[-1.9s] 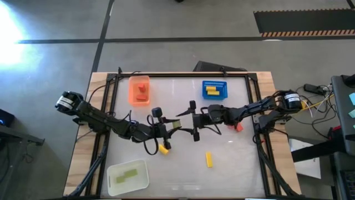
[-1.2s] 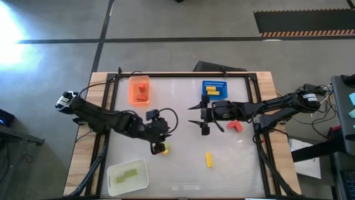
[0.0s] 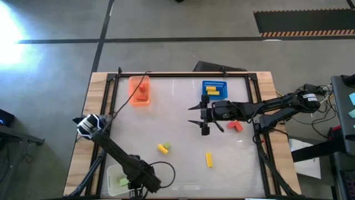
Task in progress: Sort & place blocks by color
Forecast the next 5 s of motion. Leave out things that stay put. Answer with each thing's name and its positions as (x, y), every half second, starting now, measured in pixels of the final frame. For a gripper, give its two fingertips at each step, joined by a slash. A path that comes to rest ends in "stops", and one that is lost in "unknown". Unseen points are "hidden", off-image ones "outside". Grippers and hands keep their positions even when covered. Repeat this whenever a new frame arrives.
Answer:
green block: (125, 182) (128, 179) hidden hidden (135, 180) stops
robot's left gripper: (132, 178)/(132, 183) (134, 176)/(134, 182) (134, 176)/(134, 181) (135, 177)/(135, 181) (153, 155)/(152, 156) (165, 138)/(165, 138) (162, 118)/(162, 118) stops
robot's right gripper: (188, 120)/(188, 110) (188, 120)/(188, 110) (188, 120)/(188, 110) (188, 120)/(188, 110) (188, 120)/(188, 111) (188, 120)/(189, 112) (215, 119)/(220, 115) (226, 125)/(232, 121) (227, 128)/(233, 123) (222, 129)/(228, 124) (223, 128)/(225, 126)

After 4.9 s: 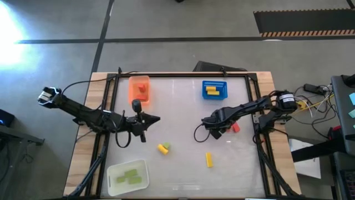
small red block: (229, 127) hidden hidden hidden hidden (181, 121) (177, 122) stops
robot's left gripper: (160, 118)/(160, 118) (160, 118)/(160, 118) (160, 118)/(160, 118) (160, 118)/(160, 118) (160, 118)/(160, 118) (162, 120)/(162, 120) (164, 120)/(164, 121) (170, 122)/(170, 132) (175, 123)/(176, 130) (176, 122)/(177, 129) (177, 121)/(177, 127)
robot's right gripper: (223, 128)/(225, 126) (224, 131)/(227, 125) (228, 136)/(228, 127) (229, 134)/(229, 126) (222, 132)/(222, 129) (185, 123)/(185, 119) (176, 124)/(176, 119) (176, 124)/(176, 119) (176, 120)/(176, 117) (177, 123)/(176, 120) (176, 125)/(176, 121)

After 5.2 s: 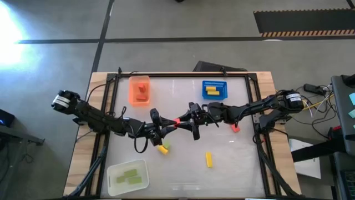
small red block: (177, 122) (168, 111) (160, 101) (155, 95) hidden hidden hidden hidden hidden (143, 85) (143, 85)
robot's left gripper: (177, 122)/(177, 126) (176, 121)/(177, 124) (167, 104)/(168, 108) (149, 91)/(150, 95) (138, 91)/(137, 94) (140, 91)/(140, 95) (142, 90)/(142, 95) (145, 88)/(145, 93) (167, 101)/(168, 107) (166, 113)/(166, 119) (166, 113)/(166, 119)
robot's right gripper: (176, 125)/(175, 122) (176, 125)/(175, 118) (185, 110)/(187, 102) (190, 104)/(194, 96) (190, 104)/(194, 96) (190, 104)/(193, 96) (190, 104)/(193, 96) (191, 105)/(194, 97) (194, 109)/(197, 102) (192, 128)/(196, 123) (203, 143)/(209, 138)

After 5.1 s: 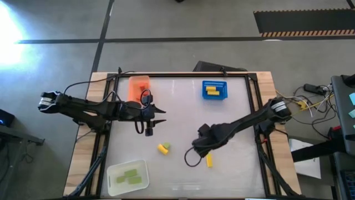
long yellow block: (209, 159) (209, 159) (209, 159) (209, 159) (209, 159) (209, 159) (206, 143) (212, 110) hidden (215, 88) (215, 89)
robot's right gripper: (207, 146)/(212, 140) (207, 155)/(215, 151) (206, 158)/(213, 155) (206, 157)/(214, 154) (206, 161)/(213, 157) (206, 160)/(209, 158) (202, 143)/(204, 142) (205, 112)/(207, 110) (212, 93)/(212, 91) (212, 88)/(212, 85) (212, 91)/(212, 88)

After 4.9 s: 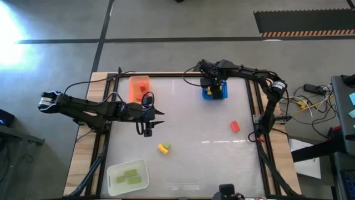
robot's right gripper: (212, 89)/(211, 87) (211, 93)/(211, 90) (211, 94)/(211, 91) (211, 93)/(211, 89) (208, 91)/(209, 88) (207, 105)/(209, 103) (203, 119)/(208, 113) (207, 122)/(214, 115) (222, 129)/(229, 123) (228, 128)/(235, 122) (230, 128)/(238, 123)

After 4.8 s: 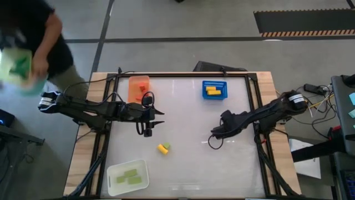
robot's left gripper: (164, 115)/(164, 121) (164, 115)/(164, 121) (164, 115)/(164, 121) (166, 114)/(167, 120) (168, 112)/(169, 118) (176, 115)/(176, 124) (185, 118)/(184, 128) (187, 116)/(187, 127) (187, 119)/(187, 124) (187, 119)/(187, 124) (173, 108)/(175, 111)
robot's right gripper: (228, 127)/(236, 122) (227, 130)/(234, 127) (221, 128)/(224, 126) (194, 121)/(195, 117) (187, 118)/(188, 113) (183, 118)/(183, 113) (182, 119)/(182, 114) (181, 120)/(181, 116) (181, 120)/(181, 115) (181, 123)/(181, 112) (186, 111)/(190, 101)

